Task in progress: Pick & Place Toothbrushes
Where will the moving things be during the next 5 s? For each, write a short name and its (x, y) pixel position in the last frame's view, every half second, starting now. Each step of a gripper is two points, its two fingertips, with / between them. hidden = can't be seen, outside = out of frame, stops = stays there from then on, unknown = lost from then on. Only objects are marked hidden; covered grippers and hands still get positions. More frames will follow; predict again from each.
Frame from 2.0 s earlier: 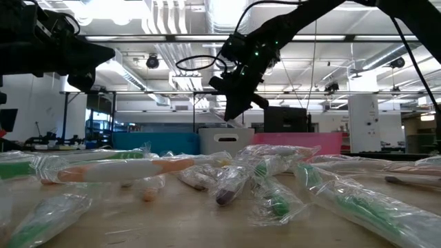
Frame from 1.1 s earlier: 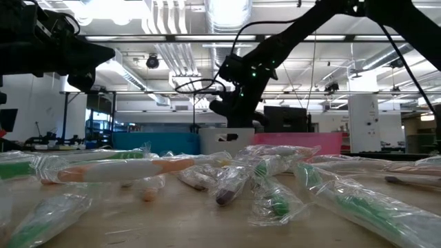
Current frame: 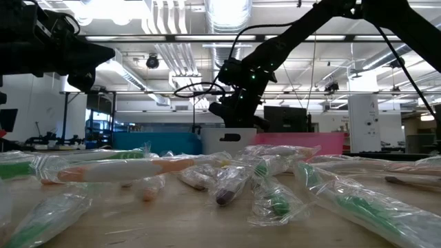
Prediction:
robot's left gripper: (115, 62)/(114, 61) (115, 62)/(114, 61) (115, 62)/(114, 61) (115, 62)/(114, 61) (115, 62)/(114, 61) (115, 63)/(114, 61) (114, 75)/(113, 74) (114, 75)/(113, 74) (116, 59)/(115, 58) (113, 59)/(112, 57) (104, 59)/(102, 57)
robot's right gripper: (226, 143)/(232, 145) (219, 120)/(226, 123) (222, 86)/(225, 87) (226, 44)/(226, 44) (255, 41)/(255, 41) (309, 44)/(309, 44) (347, 47)/(346, 47) (350, 53)/(350, 53) (349, 74)/(349, 74) (349, 80)/(349, 80) (349, 80)/(349, 80)

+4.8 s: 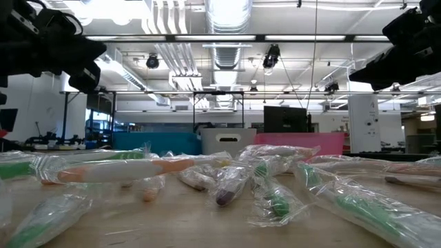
wrapped white and green toothbrush: (93, 154) (93, 154) (93, 154) (93, 154) (93, 154) (93, 154) (93, 154) (93, 154) (95, 154) (103, 150) (120, 136)
robot's left gripper: (106, 62)/(104, 60) (108, 55)/(107, 53) (128, 45)/(128, 43) (135, 73)/(136, 73) (131, 85)/(131, 85) (114, 112)/(106, 112) (117, 133)/(101, 134) (115, 154)/(97, 156) (108, 169)/(95, 170) (101, 169)/(97, 169) (105, 139)/(100, 139)

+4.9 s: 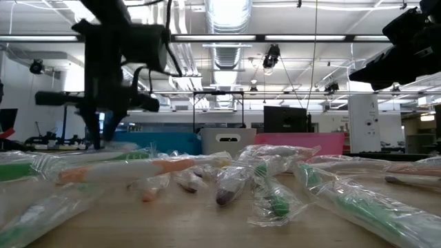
wrapped white and green toothbrush: (110, 147) (160, 94) (183, 63) (181, 56) (170, 73) (165, 97) (161, 119) (158, 136) hidden hidden hidden
robot's left gripper: (102, 148)/(97, 148) (154, 97)/(152, 98) (175, 65)/(176, 66) (172, 62)/(174, 63) (164, 79)/(166, 79) (160, 101)/(162, 101) (155, 125)/(158, 125) (147, 138)/(149, 138) (141, 145)/(144, 146) (143, 150)/(147, 150) (145, 145)/(152, 146)

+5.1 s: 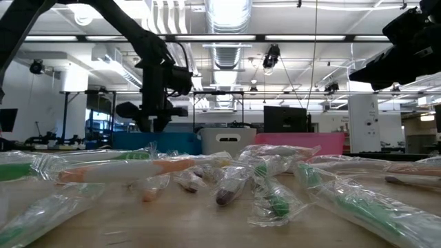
robot's left gripper: (147, 142)/(154, 143) (153, 121)/(158, 120) (159, 91)/(164, 89) (163, 62)/(167, 59) (171, 44)/(175, 42) (199, 41)/(202, 39) (201, 36)/(202, 33) (185, 55)/(185, 52) (175, 32)/(176, 29) (172, 42)/(172, 39) (171, 46)/(172, 43)
robot's right gripper: (349, 80)/(349, 80) (349, 80)/(349, 80) (349, 80)/(349, 80) (348, 75)/(348, 75) (351, 41)/(350, 41) (338, 42)/(338, 43) (314, 56)/(314, 56) (302, 87)/(302, 87) (331, 124)/(331, 124) (310, 137)/(311, 139) (298, 167)/(303, 165)

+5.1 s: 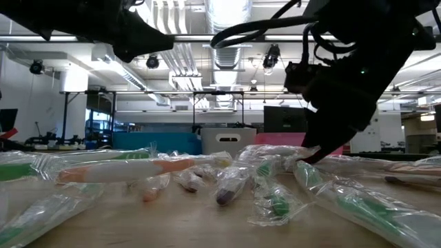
wrapped purple toothbrush: (281, 153) (281, 154) (284, 146) (286, 139) (290, 116) (300, 84) (308, 91) (304, 112) (302, 133) hidden hidden
robot's right gripper: (297, 169)/(301, 167) (299, 176)/(302, 176) (303, 162)/(303, 162) (310, 134)/(310, 134) (322, 96)/(322, 96) (328, 63)/(328, 63) (327, 78)/(327, 78) (317, 100)/(317, 100) (316, 123)/(316, 123) (314, 144)/(314, 144) (310, 134)/(310, 133)

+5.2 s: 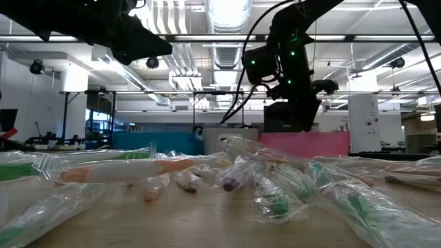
robot's left gripper: (170, 51)/(170, 48) (170, 51)/(170, 48) (170, 53)/(170, 50) (169, 54)/(169, 51) (169, 54)/(169, 52) (169, 54)/(169, 52) (169, 54)/(169, 52) (165, 65)/(166, 63) (144, 79)/(148, 78) (108, 110)/(113, 111) (118, 139)/(123, 140)
robot's right gripper: (308, 130)/(309, 130) (302, 136)/(306, 133) (322, 121)/(326, 117) (339, 135)/(339, 135) (326, 141)/(326, 141) (323, 123)/(323, 123) (314, 76)/(314, 76) (307, 57)/(307, 57) (325, 51)/(325, 51) (336, 55)/(336, 55) (335, 57)/(335, 57)

